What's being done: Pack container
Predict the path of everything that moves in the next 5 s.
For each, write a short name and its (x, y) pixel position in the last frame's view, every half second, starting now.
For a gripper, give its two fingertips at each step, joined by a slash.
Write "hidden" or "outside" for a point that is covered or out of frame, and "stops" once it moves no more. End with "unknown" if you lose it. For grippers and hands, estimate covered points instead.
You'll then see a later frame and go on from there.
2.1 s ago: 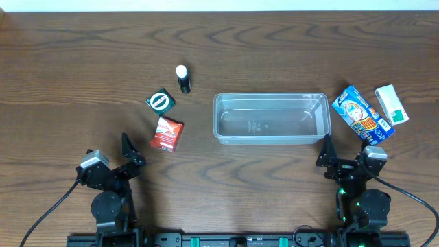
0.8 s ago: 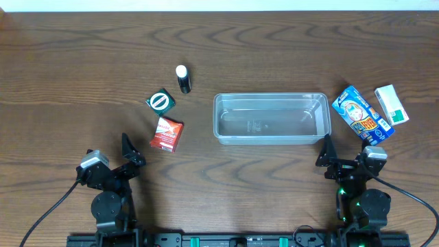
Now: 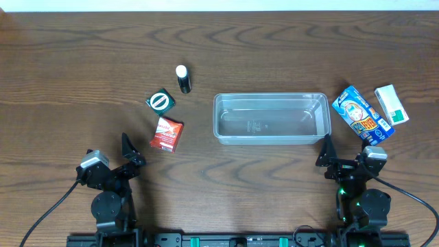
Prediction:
blue Kool Fever box: (363, 116) (363, 116) (363, 116) (363, 116) (363, 116) (363, 116) (363, 116) (363, 116) (364, 116) (369, 109) (367, 84)
robot's right gripper: (328, 135)/(363, 140) (327, 133)/(362, 136) (344, 114)/(386, 116) (367, 98)/(410, 95) (377, 105)/(417, 99) (368, 111)/(396, 103) (362, 119)/(381, 114) (361, 120)/(377, 116) (366, 118)/(373, 116) (375, 108)/(379, 107) (377, 79)/(382, 78)

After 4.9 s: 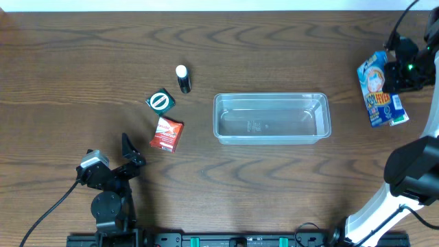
blue Kool Fever box: (381, 89) (329, 72) (285, 90) (283, 107) (292, 115) (291, 118) (290, 122) (292, 128) (292, 130) (292, 127) (289, 124)
robot's right gripper: (384, 88)/(388, 88) (329, 73)/(333, 71) (280, 88)/(282, 83) (287, 107)/(288, 101) (295, 112)/(296, 106) (294, 114)/(295, 109) (293, 121)/(293, 117) (296, 126)/(296, 122) (296, 132)/(296, 127) (299, 124)/(301, 110) (297, 103)/(308, 87)

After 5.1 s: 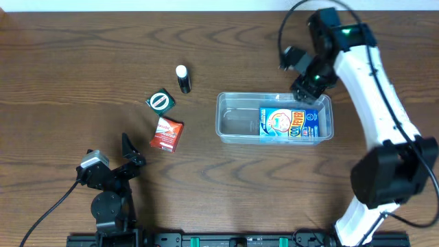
white and green box: hidden (392, 105) (392, 105) (392, 105) (392, 105) (392, 105) (392, 105) (391, 103) (385, 89) (366, 63) (330, 86)
robot's right gripper: (298, 97)/(315, 79) (346, 89)/(384, 79) (379, 83)/(420, 80) (377, 98)/(411, 97) (379, 98)/(411, 91) (382, 105)/(412, 102) (379, 111)/(399, 108) (383, 109)/(398, 108) (375, 96)/(389, 95) (353, 63)/(371, 55) (300, 106)/(314, 90)

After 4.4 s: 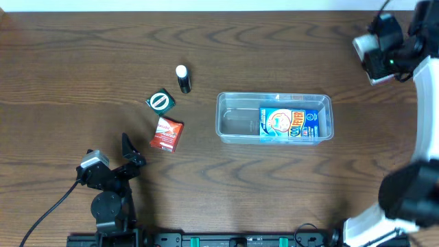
white and green box: (373, 59) (337, 81) (302, 104) (287, 113) stops
robot's left gripper: (92, 150)/(124, 135) (92, 149)/(124, 135) (92, 149)/(124, 135) (92, 149)/(124, 135) (92, 149)/(124, 135) (92, 149)/(124, 135) (92, 149)/(125, 135) (103, 137)/(139, 130) (120, 114)/(152, 108) (147, 119)/(175, 120) (150, 118)/(178, 125)
robot's right gripper: (362, 63)/(379, 57) (308, 98)/(322, 84) (291, 120)/(303, 101) (296, 96)/(322, 76) (367, 86)/(407, 86) (377, 87)/(417, 90) stops

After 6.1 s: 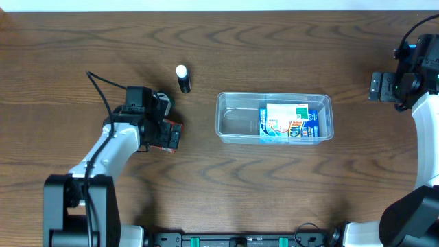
red Panadol box: (167, 134) (167, 134) (167, 133) (164, 126) (193, 92) hidden hidden hidden hidden (248, 121) (249, 121)
robot's left gripper: (151, 129)/(179, 136) (157, 129)/(184, 136) (163, 129)/(179, 134) (156, 119)/(174, 121) (184, 84)/(204, 87) (238, 102)/(257, 106) (242, 104)/(260, 107) (243, 109)/(261, 112) (241, 118)/(258, 119) (241, 116)/(262, 117) (240, 116)/(264, 117)

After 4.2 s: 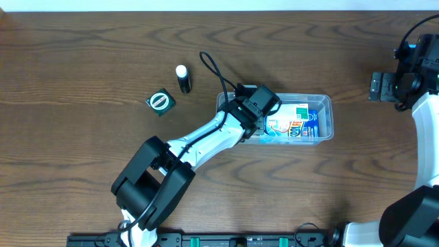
robot's left gripper: (242, 118)/(259, 119) (241, 116)/(262, 117) (240, 116)/(264, 117) (242, 116)/(265, 117) (244, 111)/(268, 112) (200, 70)/(228, 67) (152, 53)/(180, 47) (166, 56)/(191, 52) (162, 62)/(185, 57) (166, 67)/(189, 63) (169, 70)/(190, 67)

